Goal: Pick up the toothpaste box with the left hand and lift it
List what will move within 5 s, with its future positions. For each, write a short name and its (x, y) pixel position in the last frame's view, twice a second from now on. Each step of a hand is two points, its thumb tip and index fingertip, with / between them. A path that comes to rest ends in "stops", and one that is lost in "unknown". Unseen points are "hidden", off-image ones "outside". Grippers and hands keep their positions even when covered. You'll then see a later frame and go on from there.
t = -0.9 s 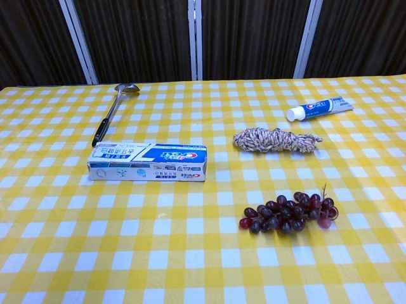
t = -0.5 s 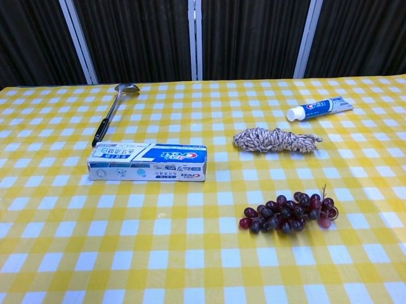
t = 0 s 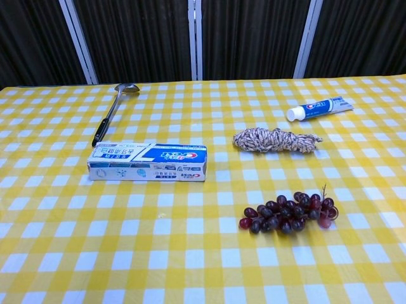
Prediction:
white and blue toothpaste box: (148, 162) (148, 162) (148, 162) (148, 162) (145, 163) (145, 154) (134, 115) (159, 58) (180, 30) (193, 1) (147, 11)
blue and silver toothpaste tube: hidden hidden hidden hidden hidden hidden hidden hidden (192, 95) (221, 107) (233, 123)
left robot hand: outside (58, 137)/(91, 89) (116, 152)/(147, 110) (149, 168)/(178, 131) (158, 175)/(180, 145) (159, 163)/(176, 137) (147, 123)/(166, 97) (167, 64)/(173, 25) (173, 30)/(176, 1) outside outside

